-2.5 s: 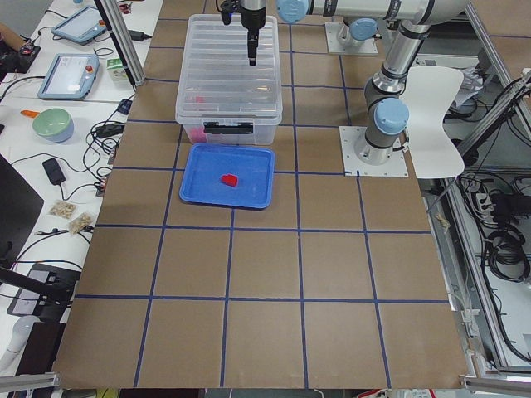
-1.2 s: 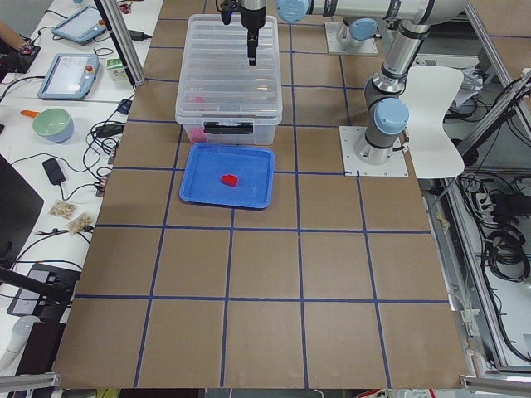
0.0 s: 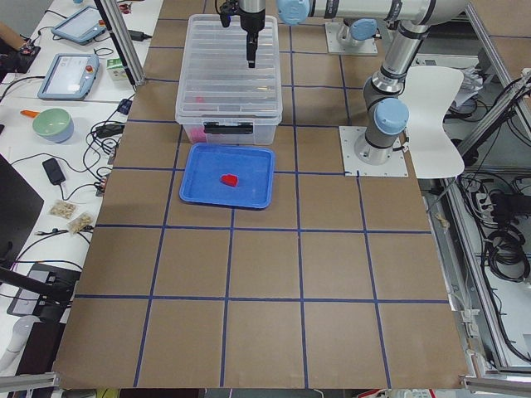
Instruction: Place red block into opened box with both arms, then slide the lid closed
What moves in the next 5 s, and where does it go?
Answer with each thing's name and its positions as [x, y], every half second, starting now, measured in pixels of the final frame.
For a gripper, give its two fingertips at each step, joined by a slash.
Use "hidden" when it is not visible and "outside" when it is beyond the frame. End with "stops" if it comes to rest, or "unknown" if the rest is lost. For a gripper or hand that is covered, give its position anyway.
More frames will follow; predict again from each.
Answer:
red block: [230, 180] [230, 180] [230, 180] [230, 180] [230, 180] [230, 180] [230, 180] [230, 180] [230, 180] [229, 177] [225, 162]
clear ribbed plastic lid: [231, 65] [231, 63] [231, 62] [231, 60] [231, 53] [231, 47] [232, 38] [232, 30] stops
robot's left gripper: [252, 68]/[254, 52] [249, 75]/[252, 58] [248, 81]/[250, 63] [245, 97]/[249, 78] [239, 122]/[246, 102] [231, 145]/[239, 124] [227, 164]/[235, 143] [224, 179]/[231, 159] [229, 187]/[236, 168] [233, 189]/[238, 174] [232, 184]/[234, 178]
robot's right gripper: [233, 17]/[235, 7] [235, 20]/[237, 10] [235, 21]/[237, 11] [234, 18]/[236, 8] [233, 11]/[235, 1] [234, 6]/outside [235, 1]/outside outside outside outside outside

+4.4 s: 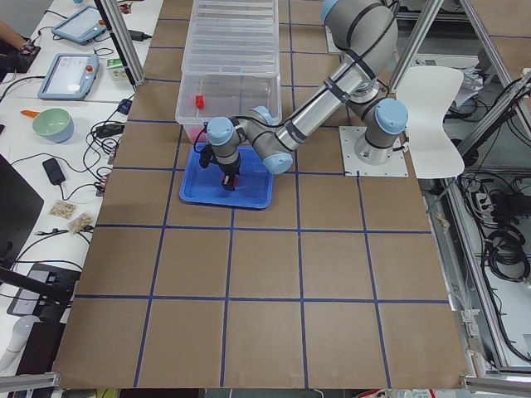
red block: [230, 180] [226, 164] [222, 149] [221, 127] [229, 94] [237, 102] [241, 111] hidden hidden hidden hidden
robot's left gripper: [232, 189]/[238, 172] [233, 186]/[235, 179] [227, 169]/[230, 162] [226, 124]/[229, 118] [236, 100]/[237, 94] [244, 107]/[245, 101] [248, 117]/[249, 111] [250, 122]/[251, 117] [250, 127]/[251, 121] [248, 128]/[249, 115] [244, 116]/[246, 100]

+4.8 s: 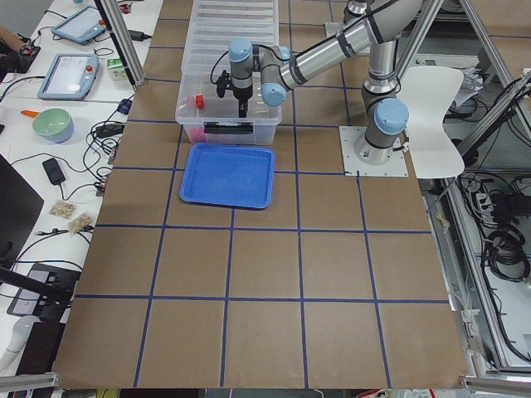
clear ribbed plastic lid: [232, 30] [232, 30] [232, 30] [232, 30] [232, 30] [232, 30] [232, 30] [232, 32] [232, 36] [231, 40] [231, 48]
robot's left gripper: [244, 122]/[246, 106] [243, 100]/[245, 83] [244, 71]/[247, 55] [248, 64]/[251, 47] stops
robot's right gripper: outside outside outside outside outside outside outside outside outside outside [243, 4]/outside

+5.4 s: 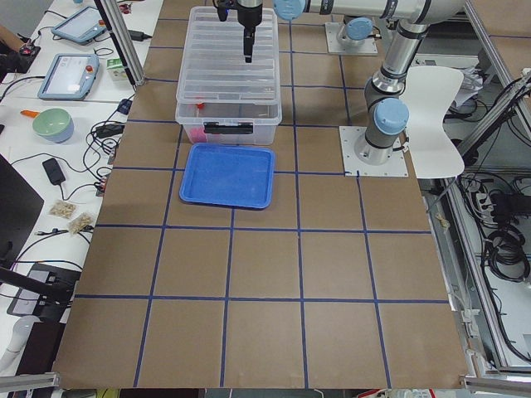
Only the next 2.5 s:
robot's right gripper: [243, 9]/outside [243, 11]/[241, 0] [243, 14]/[242, 2] [242, 9]/outside outside outside

